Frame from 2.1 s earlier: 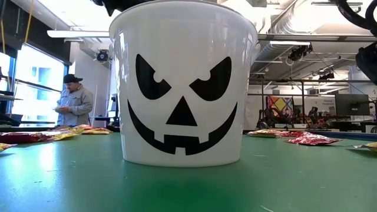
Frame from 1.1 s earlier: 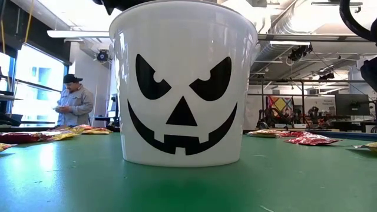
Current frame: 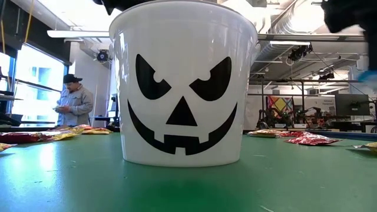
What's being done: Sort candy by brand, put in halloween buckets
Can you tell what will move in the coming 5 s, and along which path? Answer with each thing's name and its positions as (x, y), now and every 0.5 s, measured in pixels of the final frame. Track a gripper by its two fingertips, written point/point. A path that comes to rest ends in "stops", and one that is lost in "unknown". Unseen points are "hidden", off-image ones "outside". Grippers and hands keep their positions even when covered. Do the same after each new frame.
robot's left gripper: (197, 34)/(200, 27) (196, 31)/(199, 25) (187, 14)/(187, 14) (180, 11)/(180, 11) (178, 14)/(178, 14) (177, 16)/(177, 16) (176, 17)/(176, 17) (178, 21)/(178, 21) stops
robot's right gripper: (372, 70)/(372, 70) (282, 60)/(282, 60) (238, 51)/(238, 51) (224, 47)/(224, 47) (211, 54)/(211, 54) (191, 68)/(191, 68) (189, 91)/(189, 91) (188, 89)/(191, 93) (221, 80)/(225, 84) (264, 123)/(265, 123) (291, 137)/(291, 137)

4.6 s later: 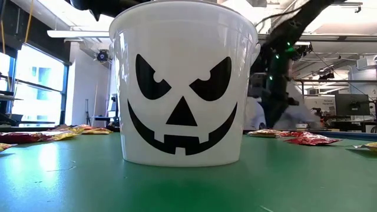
yellow candy packet: (263, 134) (261, 134) (260, 134) (260, 134) (260, 134) (260, 134) (260, 134) (260, 134) (260, 134) (253, 131) hidden
robot's left gripper: (178, 20)/(178, 20) (177, 23)/(177, 23) (178, 22)/(178, 22) (178, 22)/(178, 22) (177, 23)/(177, 23) (177, 24)/(177, 24) (177, 26)/(177, 26) (177, 25)/(177, 25) (177, 26)/(177, 26) (177, 26)/(177, 26) (175, 29)/(175, 29)
robot's right gripper: (269, 129)/(270, 129) (294, 134)/(294, 134) (265, 111)/(265, 111) (262, 128)/(262, 128) (275, 127)/(275, 127) (258, 121)/(258, 121) (260, 130)/(257, 128) (253, 139)/(250, 137) (249, 138)/(248, 138) (243, 129)/(243, 129) (227, 94)/(227, 94)

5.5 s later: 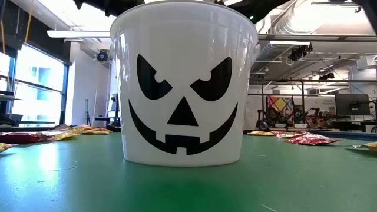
yellow candy packet: (68, 131) (68, 131) (68, 131) (68, 131) (68, 131) (68, 131) (68, 131) (68, 131) (68, 131) (73, 126) (85, 104)
robot's left gripper: (162, 20)/(162, 20) (155, 22)/(155, 22) (153, 26)/(153, 26) (149, 33)/(149, 33) (141, 38)/(141, 38) (109, 47)/(109, 47) (91, 72)/(92, 71) (74, 105)/(83, 104) (72, 122)/(84, 120) (69, 130)/(74, 129) (101, 105)/(101, 105)
robot's right gripper: (186, 69)/(186, 69) (177, 95)/(177, 95) (177, 100)/(179, 101) (175, 78)/(179, 80) (170, 73)/(170, 73) (218, 48)/(218, 48) (241, 55)/(241, 55) stops

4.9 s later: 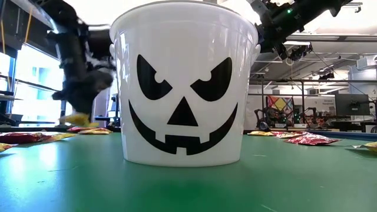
yellow candy packet: (78, 121) (112, 35) hidden hidden hidden hidden hidden hidden hidden hidden hidden
robot's left gripper: (89, 117)/(89, 117) (133, 24)/(133, 24) outside (199, 28)/(199, 28) (203, 66)/(203, 66) (203, 47)/(204, 39) outside outside outside outside outside
robot's right gripper: (240, 54)/(240, 54) (240, 54)/(240, 54) (239, 52)/(239, 52) (239, 52)/(239, 52) (241, 55)/(241, 55) (242, 55)/(243, 56) (296, 68)/(297, 77) (355, 110)/(350, 117) outside/(373, 151) (357, 132)/(357, 132) (358, 129)/(347, 132)

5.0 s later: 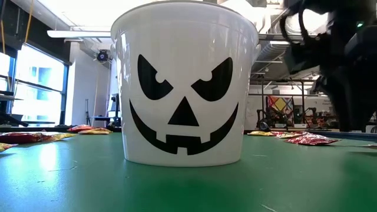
yellow candy packet: (375, 147) (375, 147) (375, 148) (375, 148) (375, 147) (375, 146) hidden (299, 11) (217, 2) hidden hidden
robot's right gripper: (358, 129)/(347, 132) (373, 146)/(358, 151) outside/(375, 152) (351, 130)/(351, 130) outside outside outside outside outside (175, 47)/(175, 56) (200, 12)/(200, 20)

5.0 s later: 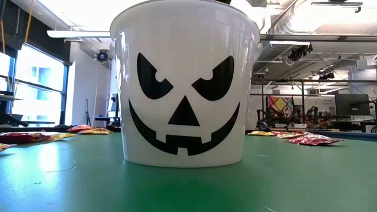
yellow candy packet: (261, 134) (261, 134) (261, 134) (261, 134) (260, 127) (258, 119) (253, 94) (241, 44) (232, 4) hidden hidden
robot's left gripper: outside outside (182, 0)/(182, 0) (185, 16)/(185, 16) (184, 18)/(184, 18) (184, 18)/(184, 18) (172, 6)/(172, 6) outside outside outside outside
robot's right gripper: (200, 12)/(200, 20) (236, 57)/(236, 57) (261, 105)/(265, 106) (262, 127)/(271, 129) (258, 135)/(265, 136) (260, 130)/(260, 130) (250, 93)/(250, 93) (244, 43)/(244, 43) (230, 7)/(230, 7) (194, 32)/(194, 32) (190, 58)/(190, 58)

